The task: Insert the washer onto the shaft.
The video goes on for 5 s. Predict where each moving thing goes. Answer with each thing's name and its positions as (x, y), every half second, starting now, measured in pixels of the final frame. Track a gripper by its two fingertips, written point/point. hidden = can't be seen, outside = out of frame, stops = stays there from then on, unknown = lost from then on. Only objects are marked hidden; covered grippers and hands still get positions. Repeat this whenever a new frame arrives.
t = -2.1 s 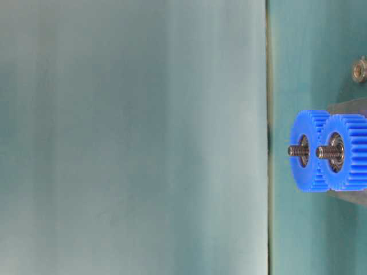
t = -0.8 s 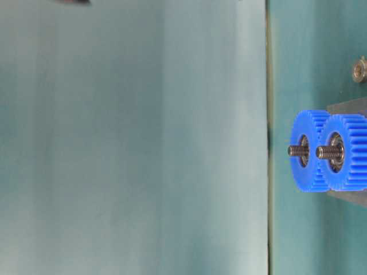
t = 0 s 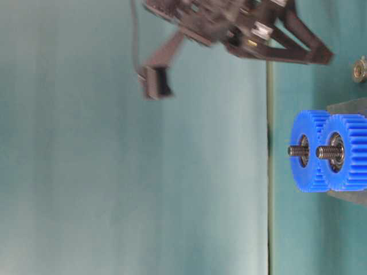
metal washer: (360, 71) (360, 71) (360, 71) (360, 70) (361, 67) (323, 70) (276, 124) (277, 146) (286, 151) (292, 151) (295, 151)
black gripper: (331, 59)/(321, 60) (354, 72)/(342, 72) (366, 69)/(358, 70) (366, 72)/(364, 73) (366, 66)/(365, 67) (329, 70)/(326, 70) (283, 123)/(279, 123) (283, 147)/(280, 146) (292, 152)/(289, 151) (298, 153)/(295, 151) (300, 153)/(297, 151)

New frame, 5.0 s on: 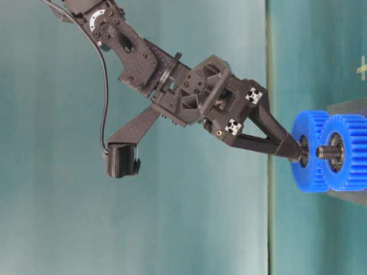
metal washer: (295, 151) (303, 151) stops
metal washer: hidden hidden hidden hidden hidden hidden hidden hidden (297, 122) (314, 149) (318, 152)
black gripper: (301, 153)/(298, 151) (266, 146)/(261, 144) (336, 63)/(307, 72) (366, 50)/(352, 63) (366, 43)/(366, 57) (366, 44)/(366, 54) (356, 61)/(355, 65) (329, 91)/(326, 93) (305, 120)/(300, 120) (323, 149)/(317, 148) (327, 152)/(322, 150)

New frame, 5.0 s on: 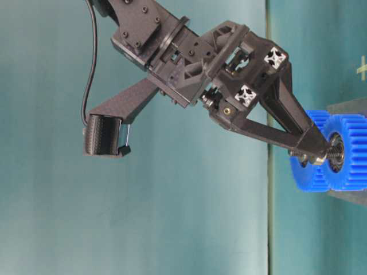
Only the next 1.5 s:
metal washer: (318, 152) (321, 152) (321, 152) (335, 152)

